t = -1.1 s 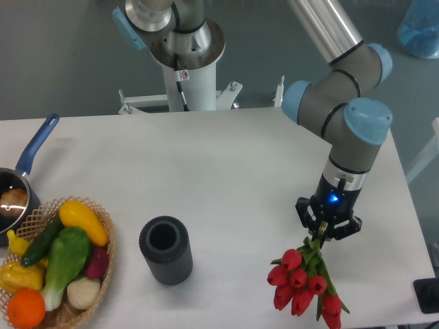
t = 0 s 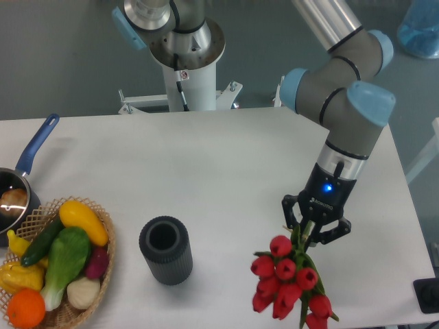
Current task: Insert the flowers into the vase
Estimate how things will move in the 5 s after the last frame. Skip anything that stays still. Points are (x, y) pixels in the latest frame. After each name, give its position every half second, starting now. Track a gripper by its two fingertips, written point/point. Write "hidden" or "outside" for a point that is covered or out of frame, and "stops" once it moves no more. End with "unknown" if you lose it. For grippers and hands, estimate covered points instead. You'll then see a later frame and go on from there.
red tulip bouquet: (292, 276) (253, 253) (184, 225) (152, 209) (137, 195) (135, 182) (136, 183) (137, 189) (138, 196) (140, 203) (142, 212)
gripper: (304, 252)/(295, 248) (270, 247)/(260, 241) (206, 241)/(197, 232) (178, 235)/(170, 227) (156, 226)/(149, 216) (148, 216)/(142, 205) (148, 219)/(142, 209) (144, 228)/(138, 218) (146, 227)/(140, 217) (148, 229)/(141, 219) (150, 237)/(144, 226)

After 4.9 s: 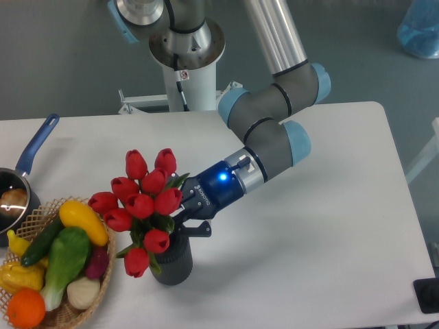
red tulip bouquet: (143, 211) (134, 221) (131, 228) (133, 230) (136, 229) (142, 231) (152, 231) (150, 235) stops
gripper: (150, 236)/(144, 226) (151, 239)/(145, 228) (152, 241)/(145, 228) (153, 243)/(145, 229) (156, 246)/(145, 227) (161, 249)/(145, 222) (178, 253)/(154, 215) (227, 248)/(197, 214) (325, 240)/(286, 217) (404, 153)/(356, 146) (408, 94)/(365, 85)

